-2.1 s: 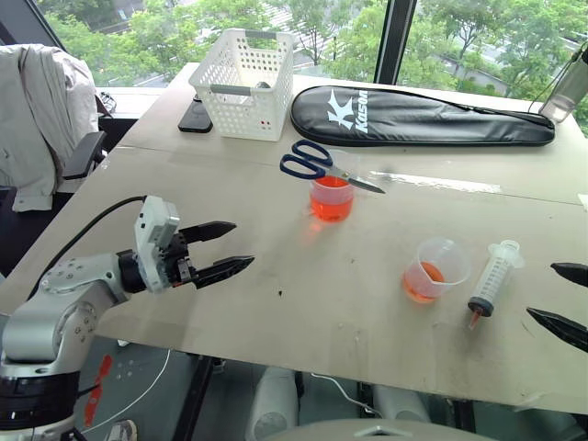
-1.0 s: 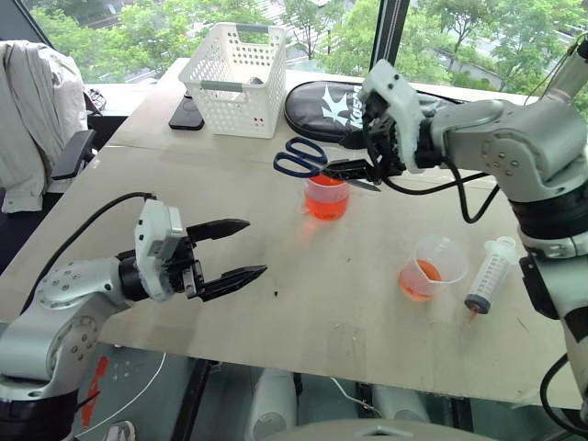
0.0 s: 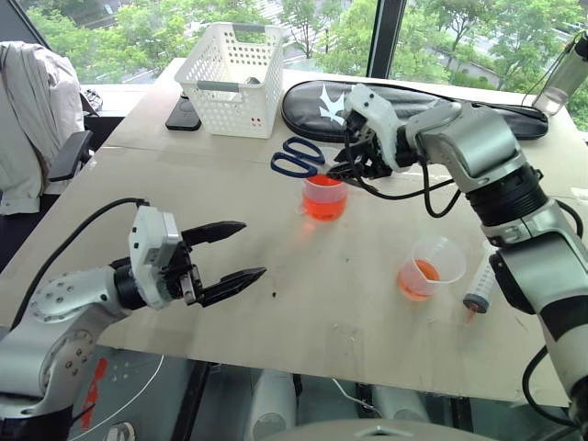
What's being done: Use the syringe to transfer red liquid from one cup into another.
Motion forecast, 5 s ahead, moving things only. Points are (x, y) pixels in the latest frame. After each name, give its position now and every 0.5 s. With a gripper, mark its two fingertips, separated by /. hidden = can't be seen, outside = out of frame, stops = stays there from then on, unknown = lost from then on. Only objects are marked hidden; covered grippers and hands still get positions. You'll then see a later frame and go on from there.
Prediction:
blue-handled scissors: (320, 166) (320, 166) (319, 166) (318, 161) (365, 159) (454, 166) (513, 189) (514, 212) stops
left gripper: (246, 225)/(266, 269) (241, 222)/(263, 267) (222, 210)/(250, 251) (220, 209)/(249, 249) (236, 197)/(265, 237) (254, 186)/(283, 228) (257, 193)/(286, 232) (262, 208)/(284, 250) (295, 205)/(305, 263) (325, 216)/(326, 282) (328, 221)/(332, 288)
right gripper: (334, 158)/(325, 174) (330, 163)/(322, 178) (329, 164)/(322, 179) (329, 162)/(324, 173) (375, 160)/(370, 171) (460, 169)/(454, 177) (512, 191)/(507, 198) (532, 184)/(507, 215) (563, 202)/(507, 246) (538, 205)/(487, 246) (498, 243)/(470, 262)

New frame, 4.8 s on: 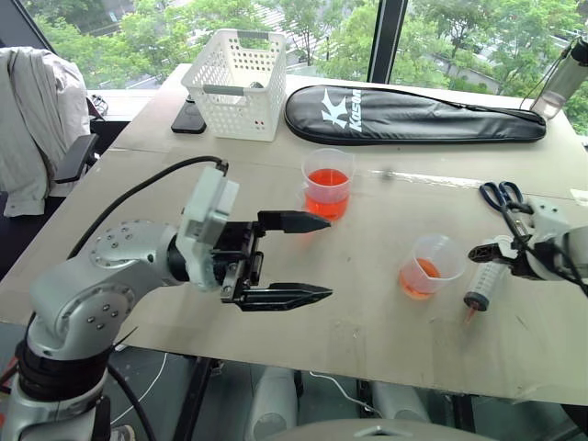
clear plastic syringe: (490, 276) (496, 294) (423, 137) (354, 97) (324, 120) (322, 128) (322, 130) (322, 130) (322, 130) (322, 127) (322, 121)
left gripper: (331, 224)/(333, 291) (323, 216)/(330, 280) (291, 144)/(311, 182) (232, 85)/(266, 109) (231, 54)/(268, 78) (268, 50)/(304, 78) (289, 54)/(323, 81) (301, 63)/(322, 81) (312, 72)/(321, 81) (312, 66)/(320, 75) (303, 65)/(314, 75)
right gripper: (503, 233)/(468, 255) (487, 262)/(474, 276) (421, 107)/(409, 114) (359, 71)/(338, 80) (330, 99)/(307, 112) (327, 110)/(306, 121) (327, 114)/(306, 123) (327, 116)/(306, 125) (326, 118)/(307, 127) (326, 118)/(307, 127) (327, 113)/(306, 122)

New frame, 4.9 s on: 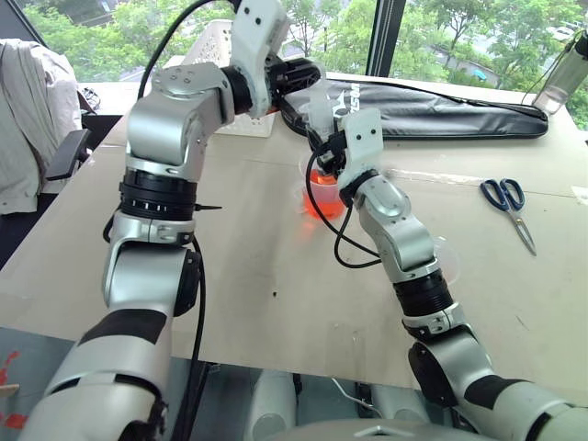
blue-handled scissors: (510, 213) (503, 209) (503, 209) (503, 209) (503, 210) (501, 213) (498, 216) stops
clear plastic syringe: (322, 125) (324, 107) (324, 110) (321, 107) (320, 105) (319, 111) (317, 116) (314, 115) (304, 96) (339, 103) (403, 147)
left gripper: (312, 62)/(321, 73) (266, 74)/(288, 85) (297, 132)/(317, 147) (305, 129)/(324, 146) (301, 127)/(319, 144) (306, 118)/(322, 131) (312, 109)/(325, 119) (314, 100)/(325, 106) (304, 80)/(314, 85) (338, 81)/(348, 86) (408, 126)/(417, 135)
right gripper: (326, 118)/(306, 127) (333, 94)/(308, 102) (333, 96)/(307, 107) (330, 95)/(303, 104) (329, 95)/(302, 104) (327, 99)/(302, 111) (326, 104)/(302, 117) (332, 100)/(303, 119) (364, 78)/(321, 96) (443, 79)/(396, 97) (513, 125)/(466, 146)

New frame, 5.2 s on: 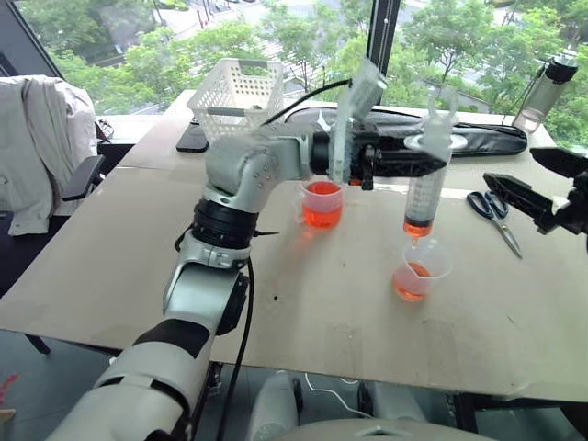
blue-handled scissors: (497, 218) (497, 218) (499, 218) (509, 218) (509, 218) (509, 218) (509, 218) (512, 218) stops
clear plastic syringe: (429, 171) (440, 191) (446, 205) (447, 210) (447, 212) (448, 217) (449, 211) (453, 186) (457, 160) (438, 145) (424, 138)
left gripper: (438, 152)/(447, 164) (447, 172)/(458, 191) (451, 185)/(462, 209) (453, 190)/(464, 215) (455, 190)/(466, 215) (458, 190)/(470, 215) (459, 184)/(472, 206) (460, 158)/(473, 173) (462, 131)/(475, 139) (440, 108)/(451, 113) (419, 95)/(430, 98)
right gripper: (530, 151)/(483, 175) (523, 147)/(481, 175) (505, 143)/(472, 168) (479, 155)/(463, 166) (478, 158)/(465, 166) (475, 167)/(463, 175) (483, 170)/(469, 181) (513, 192)/(489, 218) (543, 213)/(510, 255) (536, 208)/(500, 252) (519, 196)/(483, 240)

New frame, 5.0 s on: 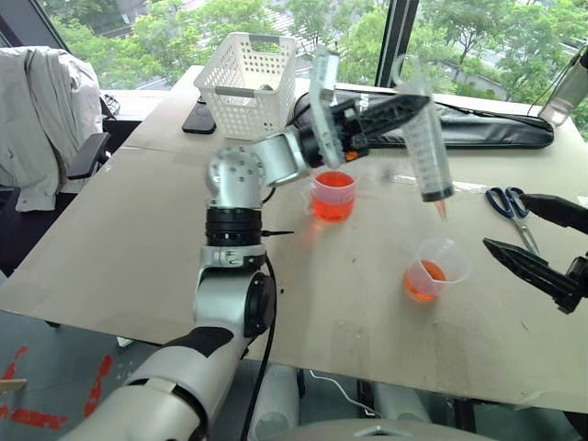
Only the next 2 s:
clear plastic syringe: (424, 138) (278, 129) (249, 199) (254, 215) (254, 214)
left gripper: (419, 95)/(430, 98) (267, 85)/(278, 91) (253, 167)/(261, 174) (259, 174)/(273, 183) (249, 151)/(275, 161)
right gripper: (519, 196)/(483, 240) (491, 193)/(466, 241) (480, 223)/(458, 281) (488, 245)/(463, 300) (503, 262)/(476, 309)

